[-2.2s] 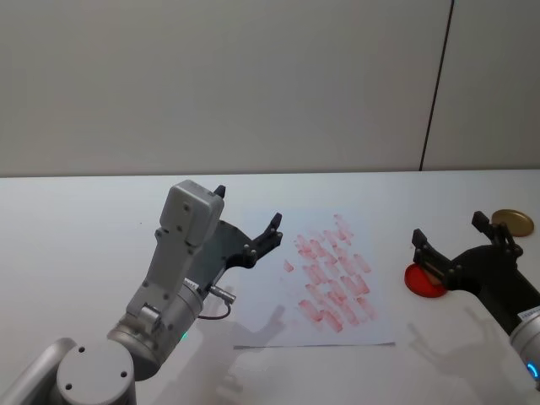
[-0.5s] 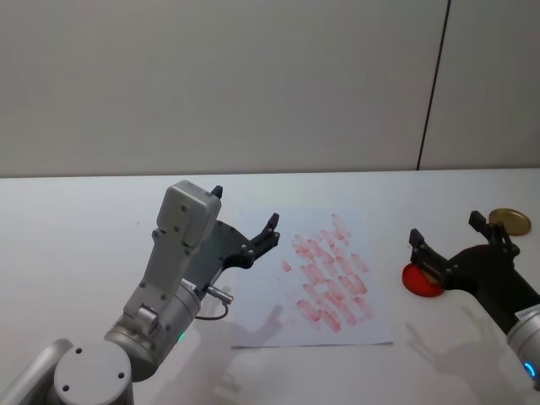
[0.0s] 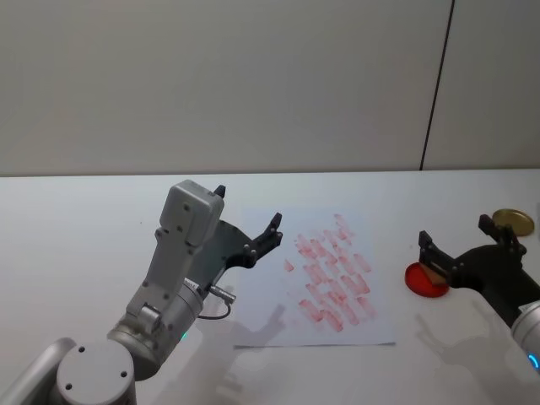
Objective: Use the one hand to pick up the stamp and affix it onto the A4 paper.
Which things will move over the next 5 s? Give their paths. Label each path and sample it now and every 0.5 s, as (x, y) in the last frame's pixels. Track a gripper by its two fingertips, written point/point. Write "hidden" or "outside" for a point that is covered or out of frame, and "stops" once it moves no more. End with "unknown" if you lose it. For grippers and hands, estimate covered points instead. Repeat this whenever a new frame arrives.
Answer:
wooden block stamp: (434, 266) (434, 266) (434, 266) (435, 267) (436, 268) (437, 269) (425, 249) (413, 230) (402, 210) (366, 227) (343, 234)
robot's right gripper: (419, 237)/(475, 220) (429, 244)/(482, 231) (424, 254)/(473, 242) (417, 257)/(450, 248) (424, 262)/(435, 258) (429, 266)/(440, 264) (431, 254)/(442, 251) (422, 209)/(434, 205) (390, 205)/(401, 201) (355, 220)/(366, 216) (332, 227)/(341, 223)

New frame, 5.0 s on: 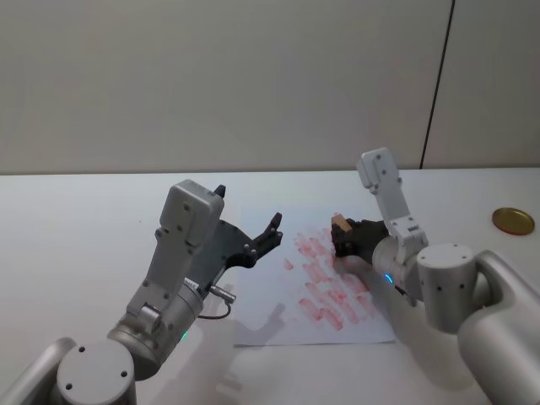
wooden block stamp: (343, 234) (340, 237) (339, 232) (340, 217) (344, 194) (371, 162) (405, 178) (423, 224) (431, 259) stops
robot's right gripper: (332, 227)/(341, 223) (330, 234)/(339, 230) (330, 241)/(339, 237) (330, 232)/(339, 229) (332, 188)/(342, 184) (361, 145)/(373, 142) (394, 172)/(406, 169) (415, 229)/(427, 226) (418, 260)/(430, 257) (407, 256)/(439, 247) (410, 224)/(462, 210)

